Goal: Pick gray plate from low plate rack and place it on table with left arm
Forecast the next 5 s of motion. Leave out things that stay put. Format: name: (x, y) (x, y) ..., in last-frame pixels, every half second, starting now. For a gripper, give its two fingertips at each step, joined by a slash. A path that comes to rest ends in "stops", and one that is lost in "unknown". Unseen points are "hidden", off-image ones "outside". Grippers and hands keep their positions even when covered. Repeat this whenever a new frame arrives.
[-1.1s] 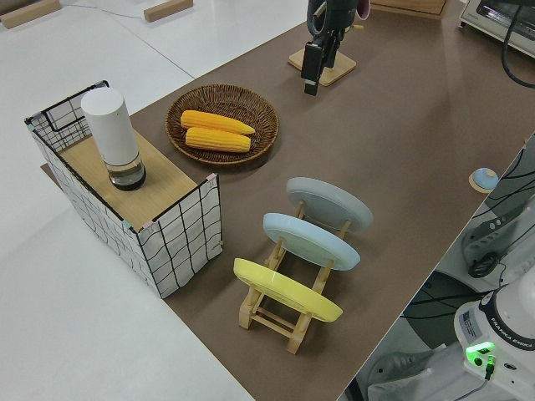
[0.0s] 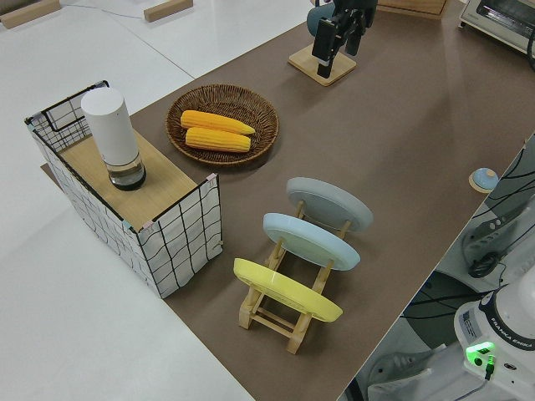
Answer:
gray plate: (329, 204) (329, 204) (329, 204) (329, 204) (329, 204) (330, 203) (330, 199) (331, 194) (331, 185) (341, 157) (351, 130)
black robot gripper: (324, 76)/(350, 54) (311, 103)/(338, 89) (309, 136)/(337, 125) (313, 160)/(334, 149) (316, 184)/(332, 170) (320, 201)/(329, 186) (322, 197)/(328, 187) (325, 192)/(327, 186) (326, 182)/(329, 176) (336, 159)/(338, 153) (346, 135)/(348, 130)

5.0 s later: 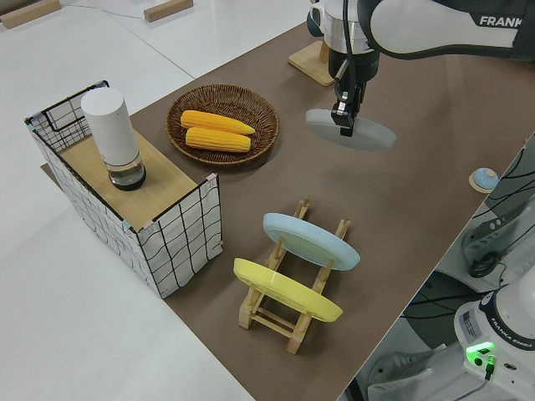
gray plate: (351, 130) (355, 134) (358, 137) (362, 144) (368, 156) (373, 166) (375, 172) stops
black robot gripper: (346, 135)/(348, 130) (350, 141)/(352, 136) (354, 147)/(355, 141) (358, 155)/(359, 149) (363, 168)/(364, 162) (365, 181)/(369, 173) (362, 188)/(368, 175) (348, 175)/(356, 160) (333, 150)/(342, 133) (322, 109)/(332, 91) (337, 73)/(348, 56)

